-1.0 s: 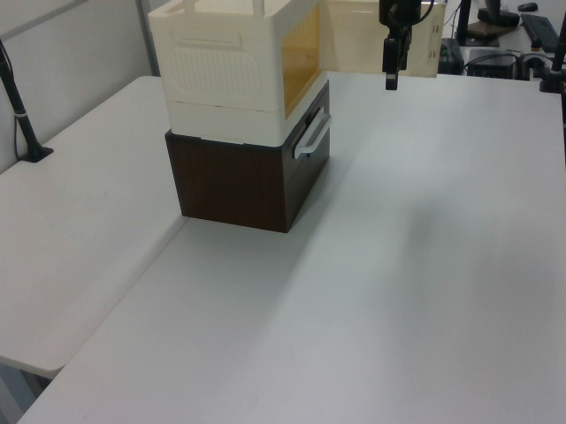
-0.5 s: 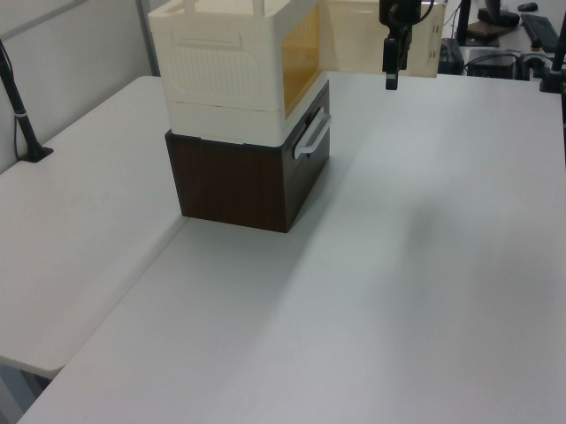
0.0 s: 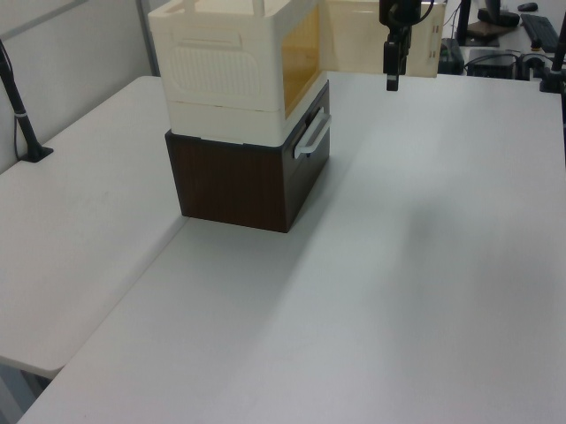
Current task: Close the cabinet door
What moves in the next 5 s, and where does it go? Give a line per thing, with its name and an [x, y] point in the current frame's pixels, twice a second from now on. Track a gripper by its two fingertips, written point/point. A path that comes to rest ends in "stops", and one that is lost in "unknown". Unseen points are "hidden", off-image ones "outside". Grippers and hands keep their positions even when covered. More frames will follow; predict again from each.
cream cabinet door with orange handle: [381, 37] [381, 37] [381, 37] [381, 37] [381, 37] [374, 40] [330, 56] [304, 56] stops
gripper: [400, 74]/[394, 89] [397, 85]/[397, 86] [397, 50]/[397, 50] outside outside [426, 1]/[425, 1] [397, 21]/[397, 21] [380, 32]/[380, 32] [378, 87]/[378, 87] [405, 82]/[402, 89] [417, 62]/[407, 82]

